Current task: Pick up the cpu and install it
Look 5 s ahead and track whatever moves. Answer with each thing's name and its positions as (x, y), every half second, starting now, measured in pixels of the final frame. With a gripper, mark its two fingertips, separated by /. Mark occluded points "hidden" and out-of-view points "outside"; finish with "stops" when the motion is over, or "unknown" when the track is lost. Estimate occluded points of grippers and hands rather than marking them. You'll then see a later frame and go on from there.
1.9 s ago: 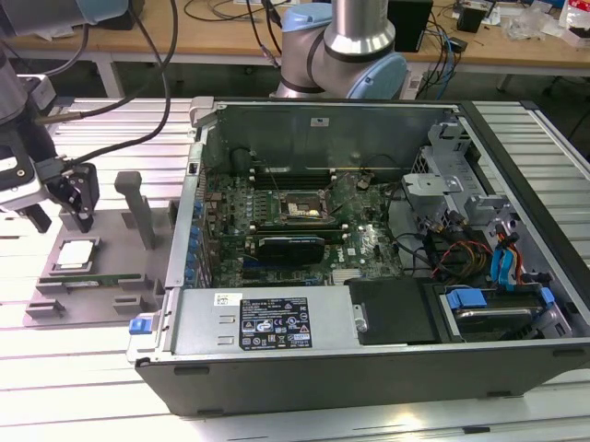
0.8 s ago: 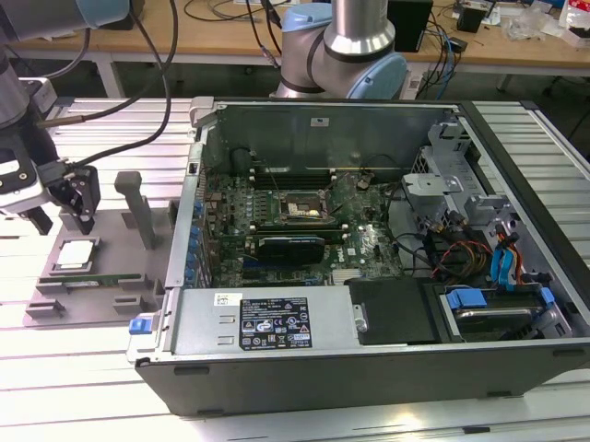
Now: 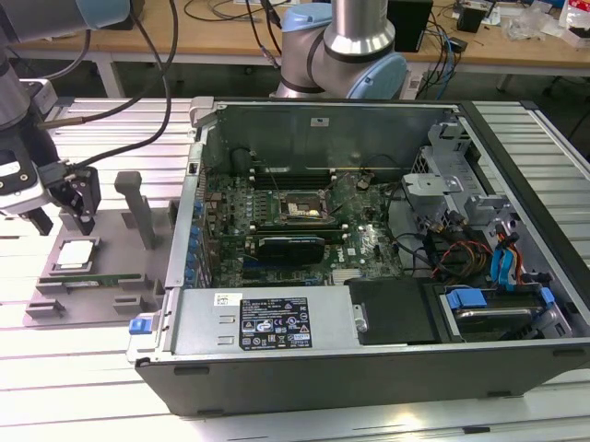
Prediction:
gripper: (95, 250)/(58, 251) (95, 250)/(58, 251) (96, 251)/(59, 253) (94, 254)/(57, 256) (94, 255)/(58, 257) (95, 257)/(59, 259) (96, 258)/(60, 260) (97, 259)/(61, 261) stops

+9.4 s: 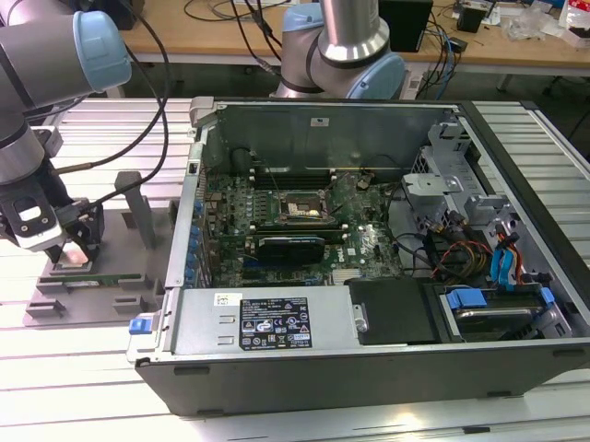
square silver CPU: (74, 253) (72, 252) (71, 250) (69, 248) (68, 246) (66, 243) (63, 240) (61, 237) (59, 234) (56, 231) (54, 229)
gripper: (99, 273)/(68, 275) (98, 273)/(68, 275) (97, 270)/(66, 273) (95, 268)/(65, 271) (94, 266)/(63, 268) (92, 264)/(61, 266) (90, 260)/(58, 263) (88, 257)/(56, 260) (86, 255)/(54, 257) (84, 252)/(52, 254) (83, 250)/(50, 252)

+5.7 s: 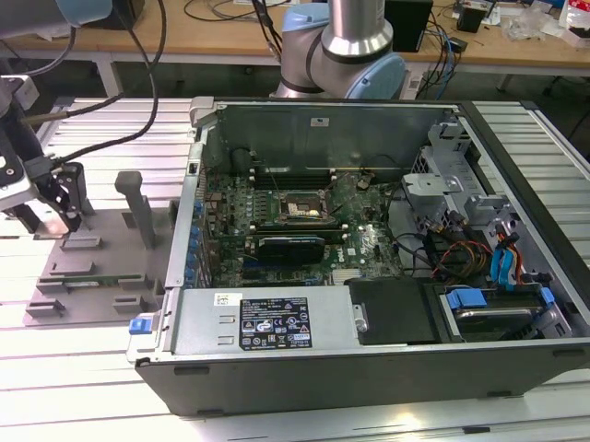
square silver CPU: (52, 226) (49, 222) (47, 219) (45, 216) (43, 214) (41, 211) (38, 206) (35, 202) (33, 198) (30, 193) (26, 188)
gripper: (80, 246)/(47, 248) (79, 243)/(45, 246) (77, 241)/(43, 243) (75, 239)/(41, 241) (74, 237)/(39, 239) (72, 234)/(37, 236) (69, 230)/(34, 232) (67, 227)/(31, 229) (64, 222)/(28, 225) (61, 218)/(24, 220) (60, 216)/(22, 218)

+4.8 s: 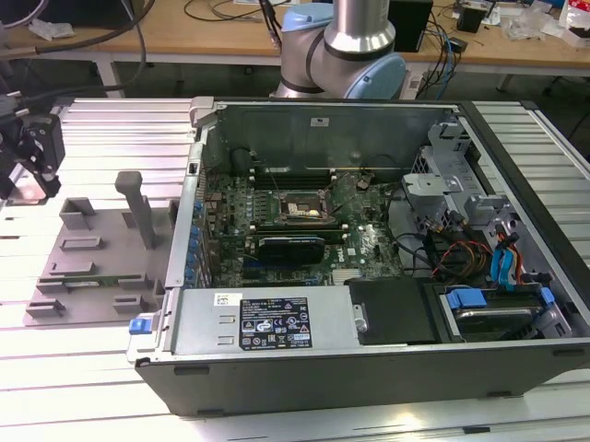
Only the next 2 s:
square silver CPU: (28, 190) (24, 185) (21, 180) (17, 174) (15, 170)
gripper: (60, 217)/(23, 219) (58, 214)/(21, 216) (55, 209)/(17, 211) (51, 204)/(13, 206) (48, 199)/(8, 201)

